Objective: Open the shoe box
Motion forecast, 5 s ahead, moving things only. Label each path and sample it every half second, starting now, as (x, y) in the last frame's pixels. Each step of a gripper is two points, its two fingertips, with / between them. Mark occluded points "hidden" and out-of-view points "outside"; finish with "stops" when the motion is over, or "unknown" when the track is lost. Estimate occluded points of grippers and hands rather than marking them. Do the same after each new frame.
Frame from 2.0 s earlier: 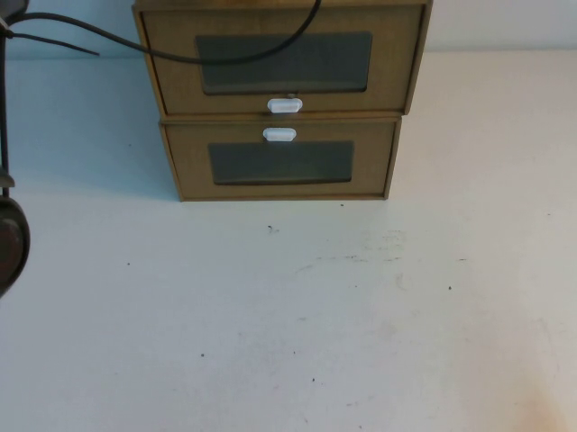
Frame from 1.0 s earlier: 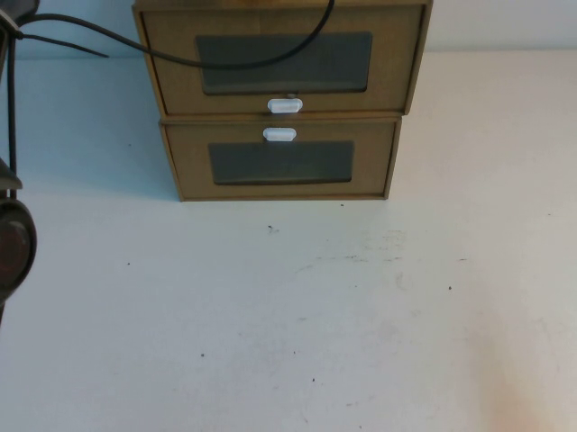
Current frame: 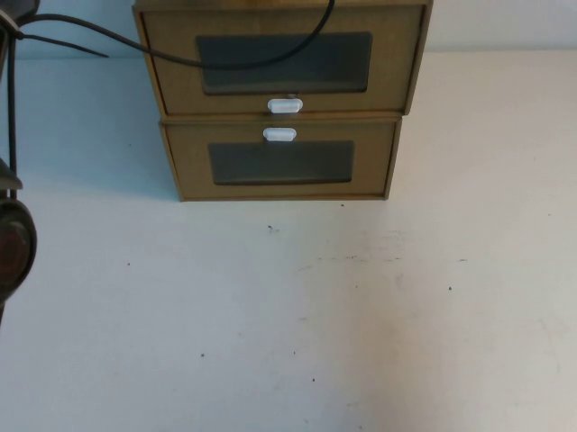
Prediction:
brown cardboard shoe box with window: (281, 157) (281, 157) (281, 157) (283, 161) (285, 167) stops
right gripper: outside (380, 223)/(373, 263) (332, 176)/(329, 215) (308, 140)/(306, 178) (294, 110)/(292, 147) (288, 109)/(287, 140) (291, 106)/(289, 136) (290, 107)/(288, 133) (287, 109)/(286, 129) (287, 109)/(286, 124) (290, 113)/(289, 124)

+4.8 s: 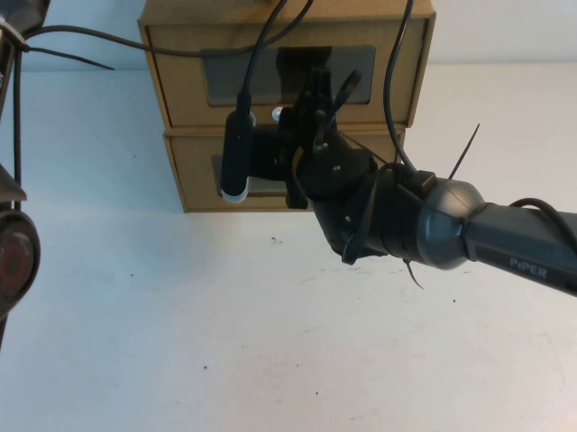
brown cardboard shoe box with sliding drawer: (288, 64) (293, 67) (304, 75) (305, 76) (306, 77) (308, 83) (314, 105) (320, 129) (326, 154) (330, 160) (329, 162)
brown cardboard shoe box with window: (285, 167) (288, 170) (298, 185) (298, 185) (298, 185) (298, 185) hidden hidden hidden hidden hidden
right gripper: (288, 111)/(287, 121) (293, 117)/(292, 127) (307, 131)/(307, 141) (310, 134)/(309, 144) (313, 137)/(311, 147) (315, 148)/(313, 158) (316, 192)/(314, 202) (317, 237)/(315, 248) (322, 277)/(320, 295) (352, 273)/(342, 326) (461, 252)/(429, 351)

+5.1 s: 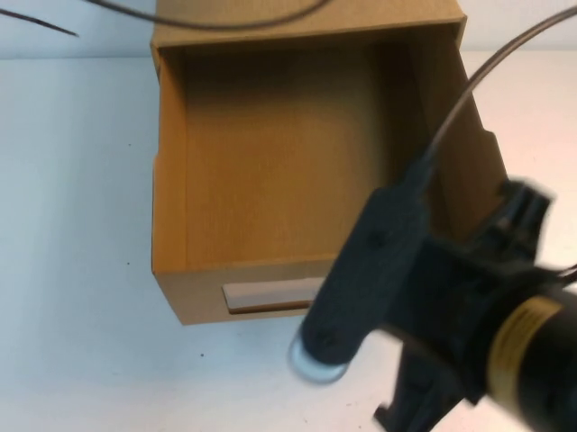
left gripper: outside outside outside (22, 164)/(20, 70) (23, 419)/(14, 411) (30, 338)/(18, 332) (40, 351)/(27, 346) stops
right gripper: (482, 247)/(446, 355) (518, 81)/(496, 173) outside outside outside outside outside outside outside outside outside

